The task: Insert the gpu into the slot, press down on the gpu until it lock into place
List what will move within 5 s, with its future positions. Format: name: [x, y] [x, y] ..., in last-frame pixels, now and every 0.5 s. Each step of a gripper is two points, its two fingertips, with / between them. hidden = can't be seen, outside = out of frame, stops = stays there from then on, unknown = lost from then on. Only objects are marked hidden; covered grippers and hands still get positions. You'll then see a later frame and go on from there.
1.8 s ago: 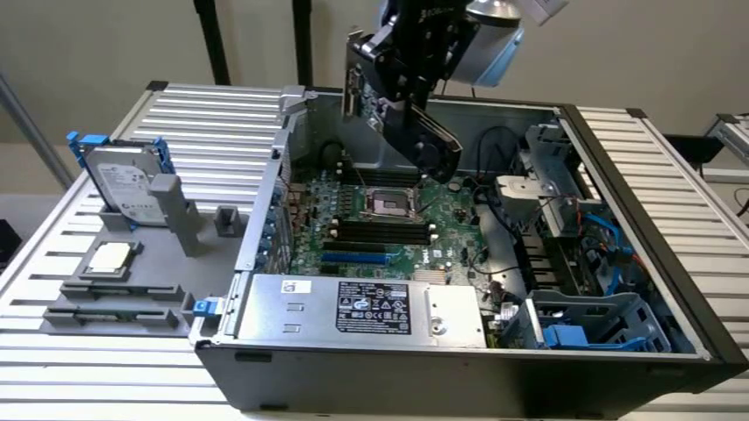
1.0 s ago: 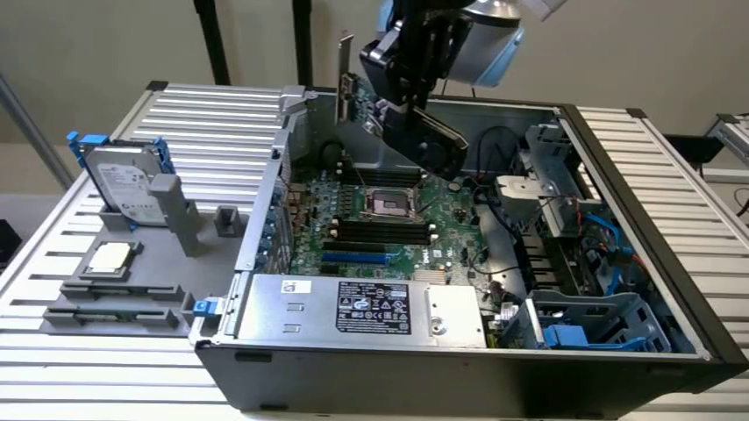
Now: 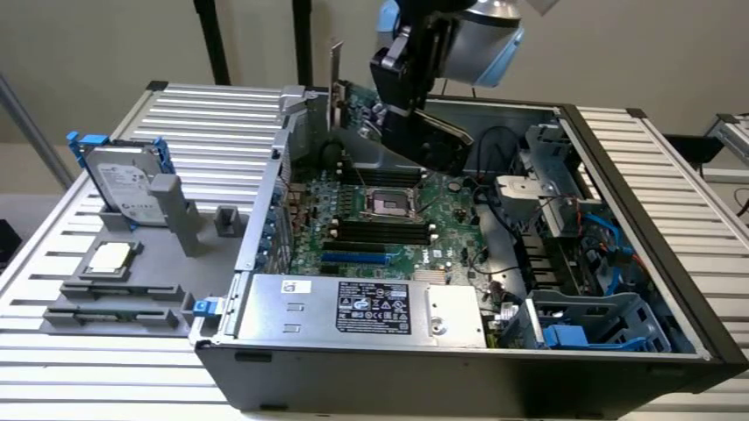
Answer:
graphics card with black cooler: [400, 132] [399, 132] [399, 132] [399, 133] [398, 134] [398, 135] [395, 138] [389, 143] [378, 151] [370, 161] [367, 169]
black two-finger gripper: [399, 123]/[408, 117] [399, 121]/[408, 115] [401, 120]/[408, 115] [403, 120]/[409, 115] [408, 121]/[413, 115] [413, 122]/[416, 115] [411, 125]/[413, 118] [403, 132]/[405, 125] [392, 141]/[394, 134] [383, 152]/[385, 145] [379, 161]/[381, 154]

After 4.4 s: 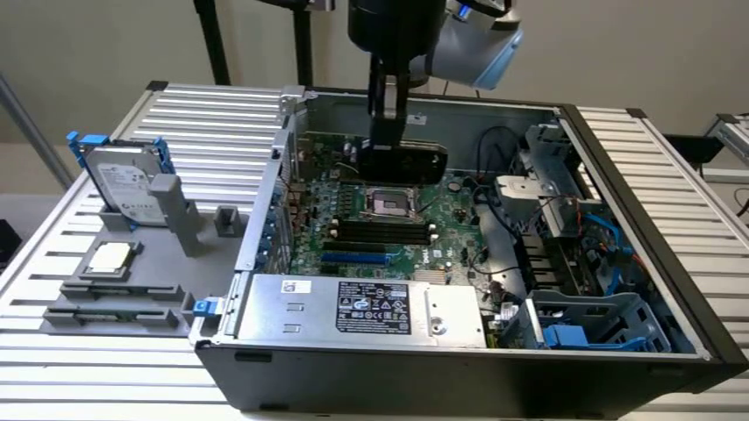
graphics card with black cooler: [371, 159] [367, 167] [365, 175] [364, 181] [363, 188] [362, 194] [360, 199] [359, 204] [358, 209] [357, 214] [356, 218]
black two-finger gripper: [384, 150]/[386, 143] [379, 159]/[382, 152] [377, 168]/[379, 161] [376, 175]/[378, 168] [376, 183]/[378, 176] [376, 191]/[377, 184] [376, 196]/[377, 189] [375, 202]/[376, 195] [374, 208]/[375, 201] [373, 214]/[374, 207] [371, 219]/[373, 212]

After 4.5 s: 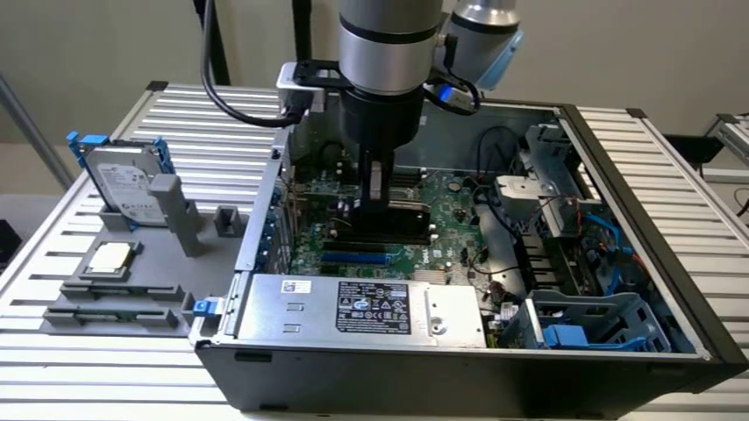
graphics card with black cooler: [357, 214] [356, 218] [354, 221] [353, 225] [351, 228] [350, 230] stops
black two-finger gripper: [373, 214]/[374, 207] [371, 219]/[373, 212] [369, 223]/[371, 216] [367, 228]/[369, 221] [366, 233]/[367, 226] [365, 235]/[366, 228] stops

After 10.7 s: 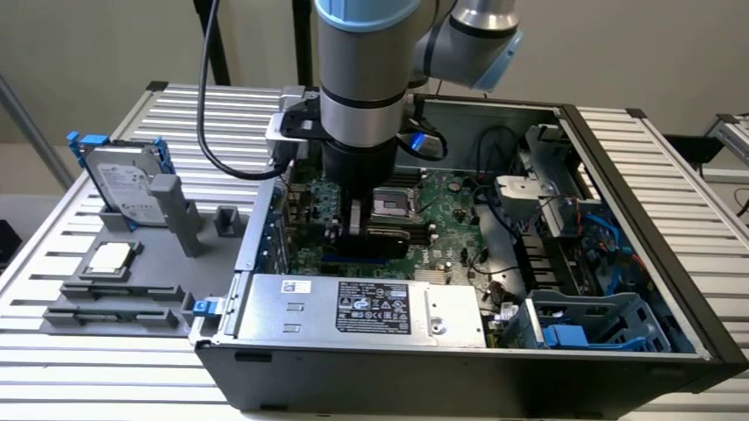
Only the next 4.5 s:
black two-finger gripper: [355, 244]/[356, 237] [355, 245]/[356, 238] [355, 247]/[356, 240] [355, 248]/[356, 241] [355, 249]/[356, 242] [354, 251]/[356, 242] [354, 251]/[356, 238] [354, 242]/[357, 225] [355, 234]/[357, 217] [356, 228]/[357, 212]

